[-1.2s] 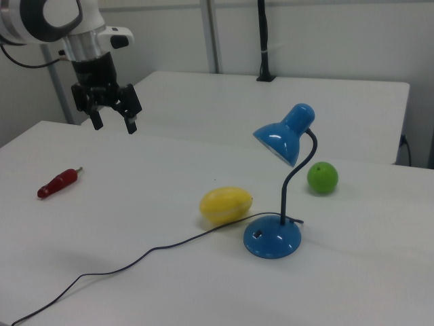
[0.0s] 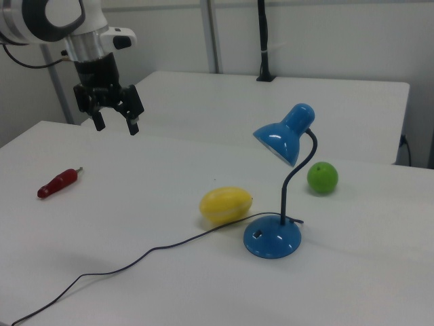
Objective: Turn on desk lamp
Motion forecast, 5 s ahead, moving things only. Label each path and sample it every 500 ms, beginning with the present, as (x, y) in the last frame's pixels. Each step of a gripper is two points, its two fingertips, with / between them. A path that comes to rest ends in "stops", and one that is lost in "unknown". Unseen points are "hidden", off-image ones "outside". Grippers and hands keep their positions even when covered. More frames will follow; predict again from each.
gripper: (139, 134)/(109, 132) (138, 136)/(110, 134) (126, 140)/(124, 139) (126, 141)/(125, 141) (151, 158)/(150, 158) (197, 204)/(196, 204) (231, 228)/(231, 228) (254, 229)/(254, 229) (266, 225)/(266, 225) stops

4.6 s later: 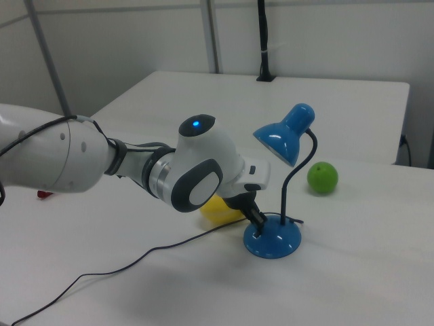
gripper: (265, 226)/(265, 226) (266, 227)/(265, 227) (266, 227)/(266, 227) (268, 228)/(268, 228) (269, 228)/(269, 228) (263, 226)/(262, 226) (207, 200)/(207, 200) (133, 176)/(132, 176) (111, 162)/(111, 162) (114, 142)/(113, 142) (127, 142)/(107, 140)

